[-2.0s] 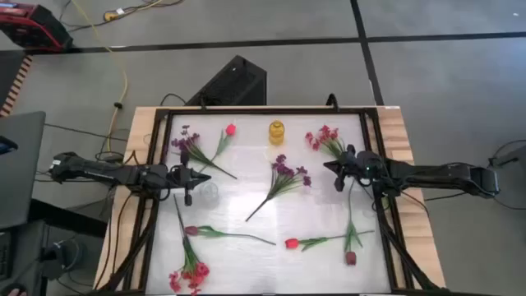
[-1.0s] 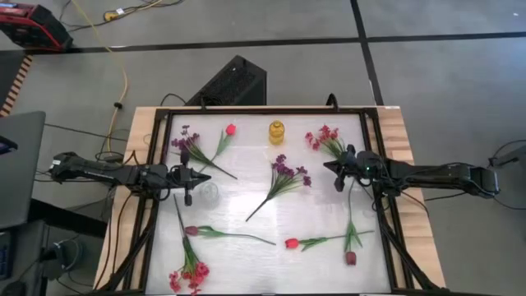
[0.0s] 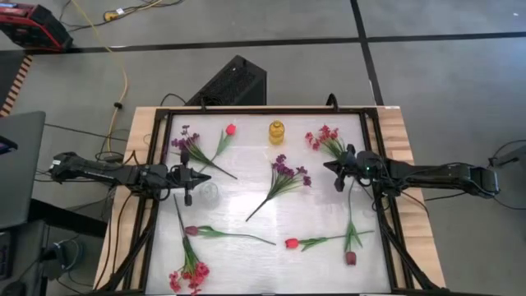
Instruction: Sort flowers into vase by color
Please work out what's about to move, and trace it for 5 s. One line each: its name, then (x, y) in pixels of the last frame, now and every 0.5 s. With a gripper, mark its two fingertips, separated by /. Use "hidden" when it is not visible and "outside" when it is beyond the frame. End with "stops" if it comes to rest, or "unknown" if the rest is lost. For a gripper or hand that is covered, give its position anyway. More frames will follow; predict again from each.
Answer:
purple flower bunch: (281, 181) (281, 181) (281, 181) (281, 181) (281, 181) (281, 181) (280, 182) (280, 183) (277, 132) (269, 91) (291, 96)
robot's left gripper: (211, 178)/(211, 178) (212, 173)/(212, 173) (215, 177)/(215, 177) (216, 183)/(216, 183) (214, 188)/(214, 188) (214, 189)/(214, 189) (214, 189)/(214, 189) (213, 189)/(213, 189) (213, 189)/(213, 189) (214, 182)/(214, 182) (214, 188)/(214, 188)
robot's right gripper: (324, 165)/(324, 164) (320, 158)/(321, 157) (301, 165)/(301, 165) (269, 191)/(270, 191) (266, 202)/(268, 202) (268, 194)/(279, 195) (270, 187)/(281, 189) (270, 190)/(276, 191) (277, 137)/(277, 137) (275, 100)/(275, 100) (285, 104)/(285, 104)

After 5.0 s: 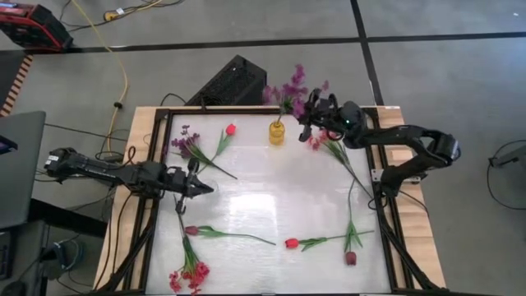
purple flower bunch: (291, 96) (297, 90) (292, 95) (286, 96) (284, 101) stops
robot's left gripper: (214, 188)/(214, 188) (213, 163)/(213, 163) (213, 162)/(213, 162) (213, 162)/(213, 162) (213, 162)/(213, 162) (213, 164)/(213, 164) (213, 164)/(213, 164) (215, 170)/(215, 170) (216, 182)/(216, 182) (215, 186)/(215, 186) (214, 172)/(214, 172)
robot's right gripper: (285, 104)/(285, 104) (290, 94)/(290, 93) (285, 101)/(285, 100) (283, 103)/(284, 102) (276, 115)/(279, 107) (284, 125)/(287, 115) (290, 148)/(289, 137) (281, 189)/(276, 174) (284, 205)/(281, 190) (295, 205)/(295, 192) (272, 200)/(274, 187)

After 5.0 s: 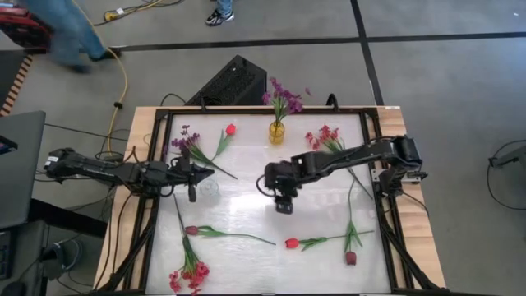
purple flower bunch: (196, 153) (196, 153) (196, 153) (196, 149) (196, 145) (207, 118) (217, 134) (213, 145) (199, 151) (193, 154) (193, 150)
robot's left gripper: (214, 172)/(214, 172) (214, 177)/(214, 177) (214, 177)/(214, 177) (214, 177)/(214, 177) (214, 177)/(214, 177) (214, 180)/(214, 180) (216, 176)/(216, 176) (216, 180)/(216, 183) (222, 175)/(221, 184) (231, 176)/(230, 184) (226, 180)/(226, 180)
robot's right gripper: (272, 200)/(274, 187) (233, 167)/(237, 157) (217, 167)/(222, 158) (218, 170)/(222, 163) (222, 165)/(222, 164) (233, 135)/(234, 134) (248, 153)/(248, 152) (223, 176)/(223, 175) (215, 173)/(215, 172) (215, 173)/(215, 172) (213, 180)/(213, 172)

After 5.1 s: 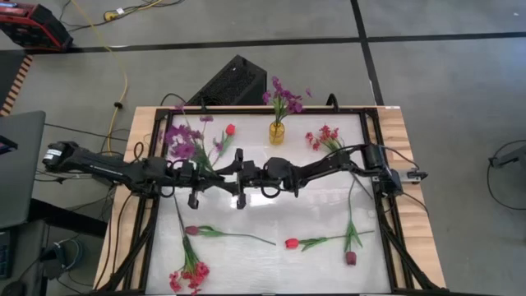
purple flower bunch: (193, 150) (199, 147) (199, 152) (218, 144) (251, 124) (284, 104) (282, 104) (280, 104) (278, 103) (275, 105) (272, 109)
robot's left gripper: (224, 179)/(224, 179) (220, 180)/(220, 180) (220, 181)/(220, 183) (213, 167)/(213, 179) (209, 158)/(211, 170) stops
robot's right gripper: (212, 182)/(212, 172) (208, 181)/(209, 166) (209, 169)/(209, 169) (244, 168)/(244, 167) (267, 134)/(268, 133) (274, 115)/(275, 115) (274, 116)/(275, 115) (276, 114)/(276, 114) (275, 120)/(276, 120) (276, 125)/(278, 122) (281, 132)/(288, 123)

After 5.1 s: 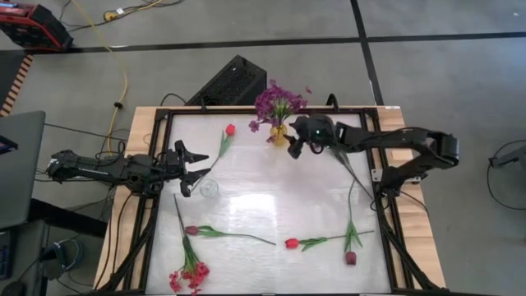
purple flower bunch: (271, 110) (271, 110) (271, 110) (274, 106) (278, 100) stops
dark red tulip: (351, 232) (351, 232) (351, 232) (351, 232) (351, 232) (351, 232) (351, 232) (351, 232) (351, 232) (348, 230) (338, 224)
robot's left gripper: (209, 157)/(211, 169) (209, 162)/(212, 172) (209, 161)/(212, 172) (209, 161)/(212, 172) (209, 161)/(212, 172) (209, 162)/(212, 172) (212, 180)/(211, 191) (216, 185)/(214, 196) (216, 186)/(213, 198) (217, 186)/(214, 197) (217, 181)/(215, 193)
robot's right gripper: (282, 136)/(289, 126) (306, 169)/(310, 157) (268, 155)/(270, 151) (261, 127)/(261, 127) (273, 115)/(273, 115) (279, 145)/(279, 145) (303, 205)/(303, 204) (320, 232)/(319, 228) (354, 217)/(349, 213) (356, 213)/(347, 208) (343, 207)/(343, 207)

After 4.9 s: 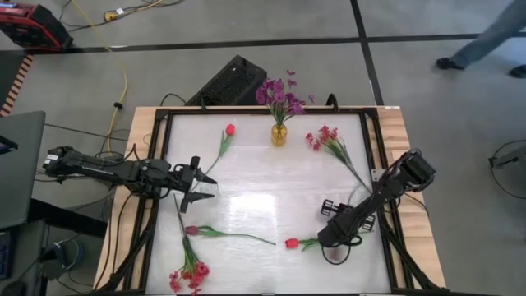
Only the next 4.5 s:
dark red tulip: (344, 225) (314, 217) (314, 154) (307, 135) (301, 127) (299, 124) (299, 123) (299, 118) (292, 112) (292, 112)
robot's right gripper: (347, 209)/(346, 208) (322, 203)/(322, 203) (296, 149)/(296, 149) (294, 128)/(294, 128) (289, 124)/(289, 124) (291, 120)/(291, 120) (291, 122)/(291, 122) (292, 120)/(292, 120) (290, 115)/(290, 115) (288, 119)/(288, 119)

